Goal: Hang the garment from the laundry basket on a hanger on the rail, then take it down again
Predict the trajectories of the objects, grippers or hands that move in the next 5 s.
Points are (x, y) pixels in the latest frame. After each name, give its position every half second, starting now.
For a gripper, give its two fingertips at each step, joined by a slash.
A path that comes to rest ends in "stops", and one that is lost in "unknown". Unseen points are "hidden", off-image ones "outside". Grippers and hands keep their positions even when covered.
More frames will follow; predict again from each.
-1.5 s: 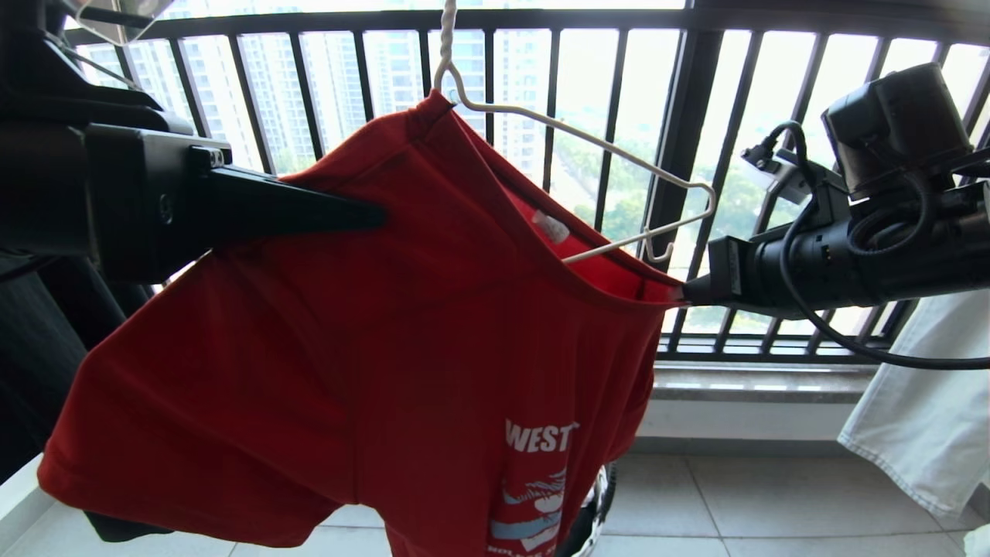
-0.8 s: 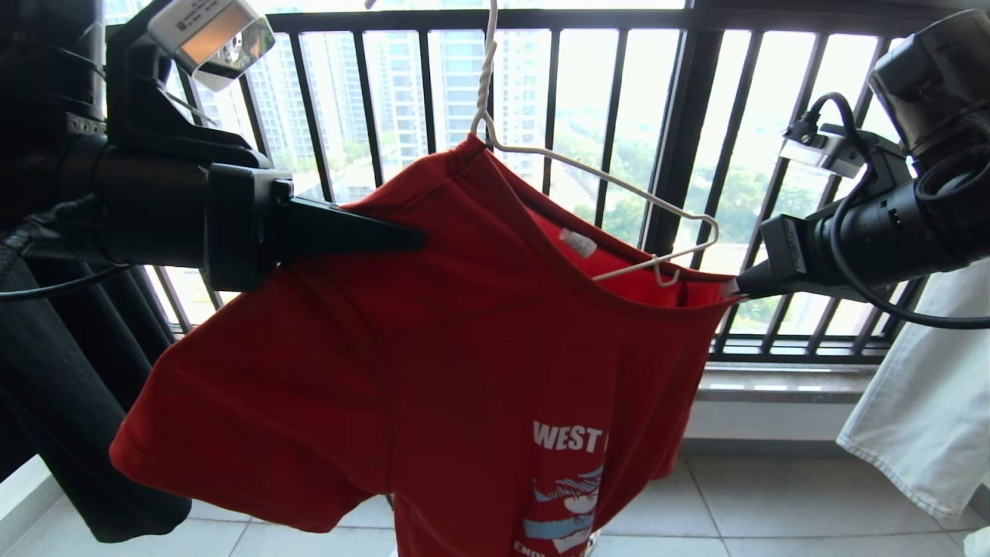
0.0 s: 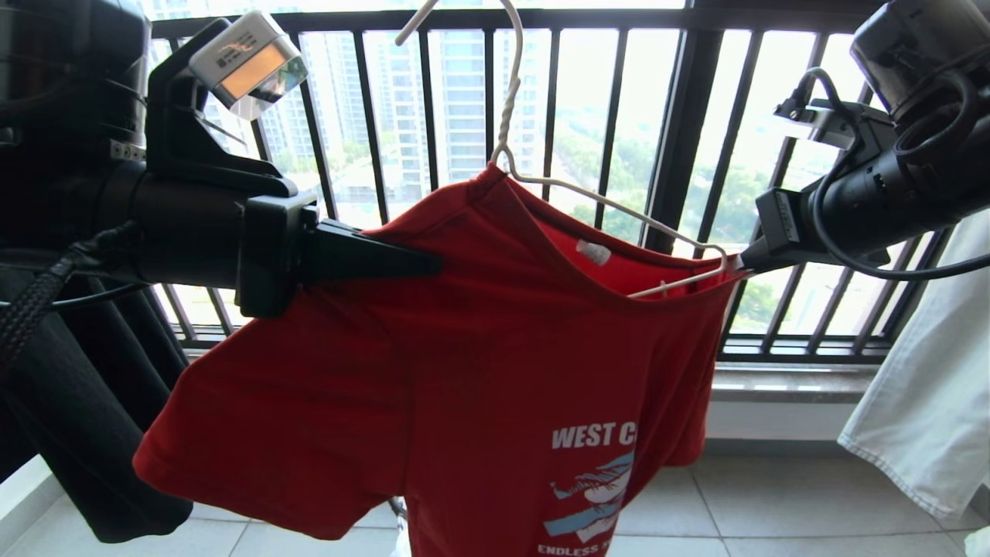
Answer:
red t-shirt: (473, 379) (487, 387) (501, 395) (513, 402) (546, 395) (535, 395) (525, 392) (529, 389) (547, 387) (560, 376) (570, 360)
white wire hanger: (507, 220) (520, 236) (532, 253) (548, 265) (572, 263) (564, 267) (553, 263) (557, 261) (572, 258) (580, 239) (583, 219)
robot's left gripper: (434, 254)/(436, 256) (444, 266)/(447, 268) (470, 284)/(473, 286) (499, 296)/(503, 299) (529, 286)/(535, 289) (515, 297)/(520, 301) (504, 284)/(510, 288) (507, 266)/(513, 269) (520, 280)/(526, 283) (529, 281)/(535, 284) (538, 241)/(544, 244)
robot's right gripper: (734, 274)/(735, 275) (732, 267)/(733, 268) (703, 242)/(705, 242) (666, 223)/(667, 222) (647, 216)/(649, 216) (671, 199)/(673, 198) (671, 207)/(672, 207) (638, 208)/(640, 208) (597, 211)/(599, 210) (579, 204)/(581, 204) (594, 181)/(595, 181)

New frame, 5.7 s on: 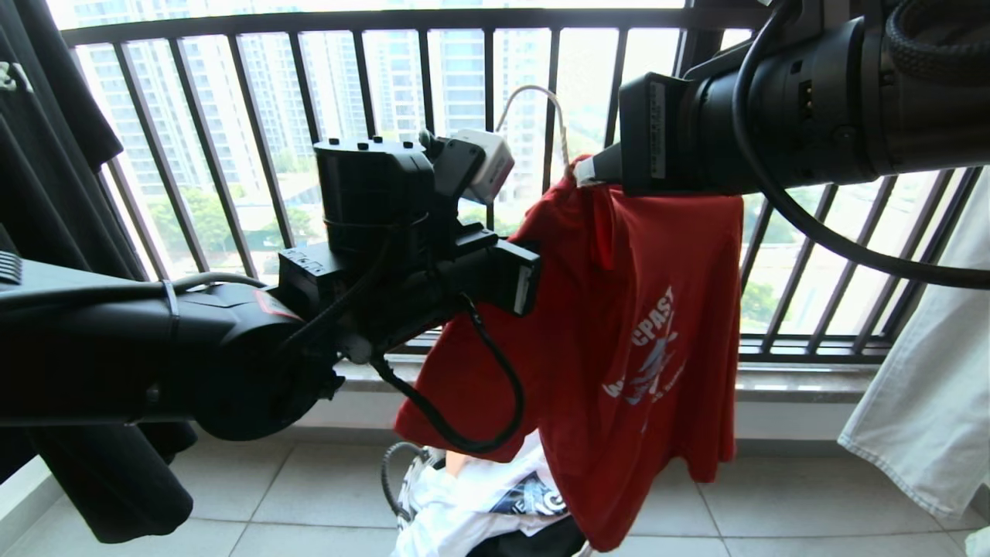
red t-shirt: (585, 340) (564, 350) (534, 387) (486, 407) (473, 406) (472, 407) (492, 390) (495, 390) (531, 370) (543, 361) (544, 356)
white wire hanger: (585, 201) (560, 229) (538, 275) (512, 290) (500, 285) (498, 285) (515, 256) (520, 256) (546, 224) (556, 206) (559, 195)
robot's left gripper: (531, 235)/(538, 238) (513, 246)/(518, 248) (486, 281)/(491, 284) (456, 294)/(460, 298) (439, 288)/(444, 293) (431, 284)/(436, 289) (462, 256)/(468, 260) (469, 263)/(474, 267) (499, 225)/(505, 228) (526, 228)/(532, 231) (526, 223)/(533, 225)
robot's right gripper: (579, 182)/(581, 182) (565, 218)/(567, 218) (601, 186)/(603, 186) (644, 230)/(645, 230) (655, 252)/(657, 252) (659, 276)/(661, 276) (576, 278)/(578, 278) (546, 290)/(548, 290) (577, 252)/(579, 252) (565, 208)/(567, 208) (544, 214)/(570, 210)

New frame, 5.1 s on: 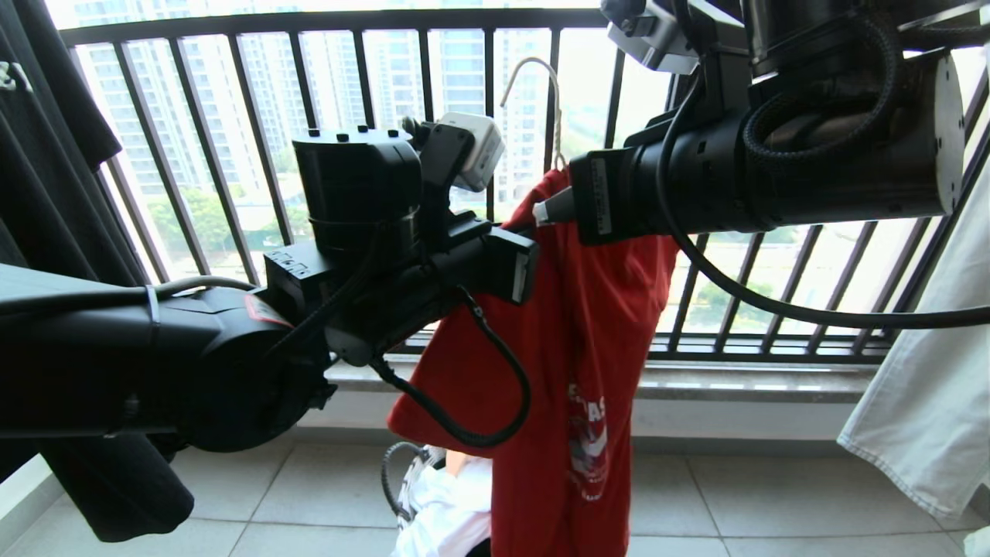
red t-shirt: (544, 356) (537, 335) (528, 359) (526, 396) (526, 410) (514, 413) (507, 415) (520, 418) (575, 425) (651, 418) (701, 405)
white wire hanger: (560, 193) (555, 169) (567, 206) (585, 259) (597, 277) (602, 275) (606, 274) (606, 278) (608, 295) (616, 302) (618, 293)
robot's left gripper: (525, 219)/(532, 221) (513, 191)/(520, 192) (515, 231)/(520, 232) (530, 290)/(535, 293) (529, 300)/(533, 303) (528, 307)/(532, 311) (520, 305)/(524, 309) (516, 304)/(520, 309) (515, 304)/(529, 320) (487, 264)/(528, 306) (420, 183)/(459, 193)
robot's right gripper: (542, 218)/(576, 212) (589, 242)/(655, 228) (742, 227)/(744, 226) (763, 282)/(793, 260) (712, 340)/(753, 272) (701, 341)/(733, 252) (692, 364)/(705, 286) (710, 337)/(710, 328) (721, 337)/(721, 327) (723, 336)/(724, 327) (713, 294)/(715, 288)

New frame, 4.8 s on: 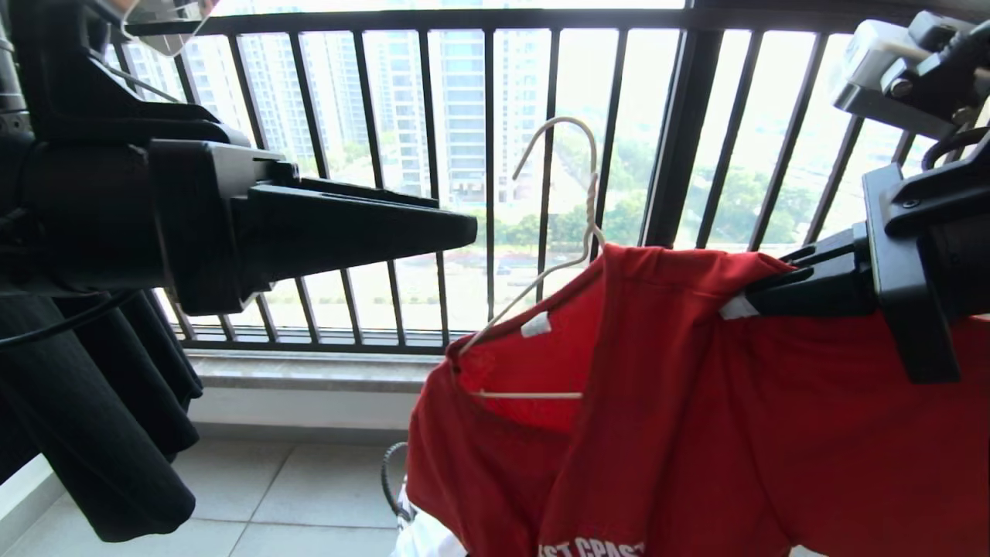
red t-shirt: (696, 415) (697, 390) (685, 360) (701, 328) (745, 309) (775, 307) (788, 309) (789, 312) (804, 324) (804, 342) (804, 356)
white wire hanger: (622, 306) (615, 271) (631, 229) (698, 183) (801, 143) (880, 128) (925, 124) (946, 130) (956, 147) (960, 180) (962, 205)
robot's left gripper: (435, 200)/(475, 217) (404, 169)/(441, 173) (386, 125)/(389, 123) (339, 190)/(340, 189) (249, 196)/(251, 195) (288, 211)/(289, 211) (287, 211)/(289, 211) (286, 207)/(288, 207) stops
robot's right gripper: (720, 305)/(722, 297) (701, 274)/(704, 269) (704, 237)/(708, 233) (761, 199)/(767, 197) (907, 163)/(912, 161) outside outside outside outside outside outside

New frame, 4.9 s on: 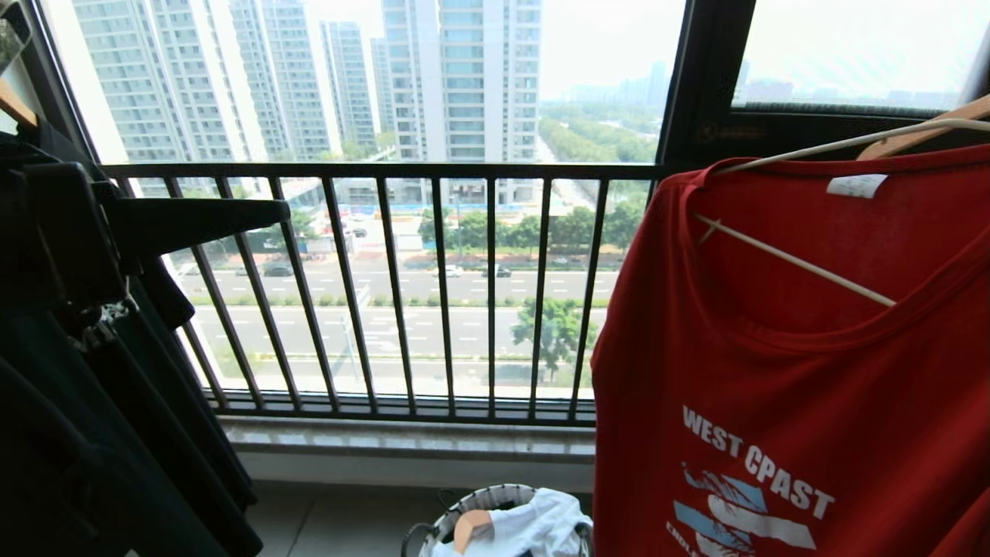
red t-shirt: (804, 356) (804, 359) (801, 362) (798, 362) (798, 359) (791, 364) (773, 350) (739, 337) (718, 334) (697, 320) (694, 314)
white wire hanger: (962, 204) (962, 212) (964, 215) (964, 213) (964, 210) (939, 221) (869, 192) (784, 171) (727, 170) (692, 156) (675, 146)
robot's left gripper: (282, 205)/(284, 204) (281, 204)/(283, 204) (278, 202)/(280, 202) (273, 199)/(275, 199) (273, 199)/(274, 198) (273, 199)/(274, 198) (270, 197)/(272, 196) (266, 193)/(267, 193) (262, 192)/(263, 191) (261, 191)/(262, 191) (253, 188)/(255, 188)
robot's right gripper: outside outside outside outside outside outside (968, 250)/(971, 247) (866, 223)/(871, 220) (807, 215)/(811, 212) (767, 197)/(773, 194) (740, 179)/(746, 177)

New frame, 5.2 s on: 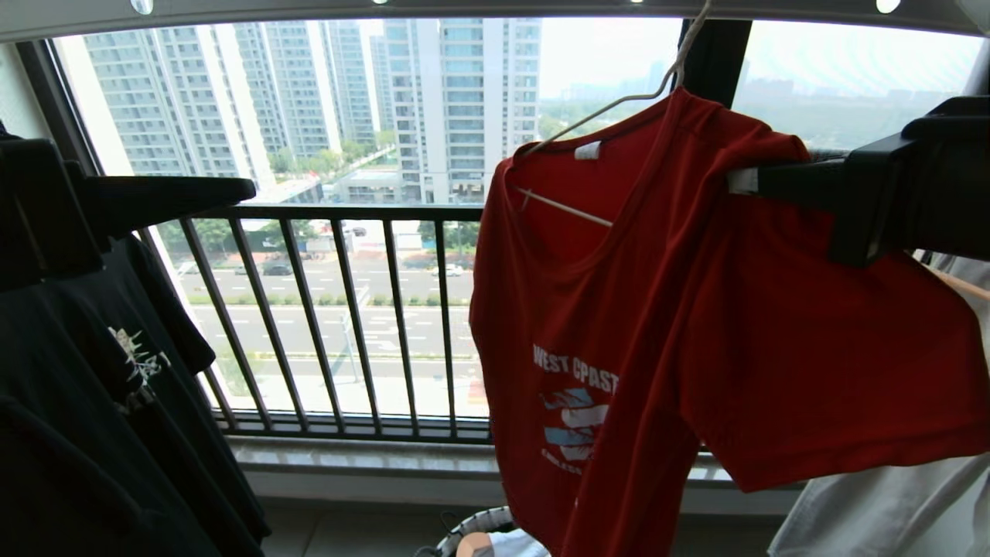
red t-shirt: (693, 313) (684, 339) (678, 345) (683, 356) (680, 372) (655, 374) (620, 372) (606, 371) (595, 371) (574, 360) (577, 362)
white wire hanger: (668, 142) (641, 171) (635, 177) (636, 178) (635, 178) (622, 173) (622, 168) stops
robot's right gripper: (733, 183)/(740, 181) (702, 209)/(708, 207) (682, 226)/(712, 215) (677, 236)/(743, 207) (712, 204)/(782, 168) (745, 124)/(748, 123) (682, 109)/(684, 109) (615, 121)/(649, 111) (575, 133)/(658, 113) (573, 159)/(669, 132) (590, 164)/(695, 134)

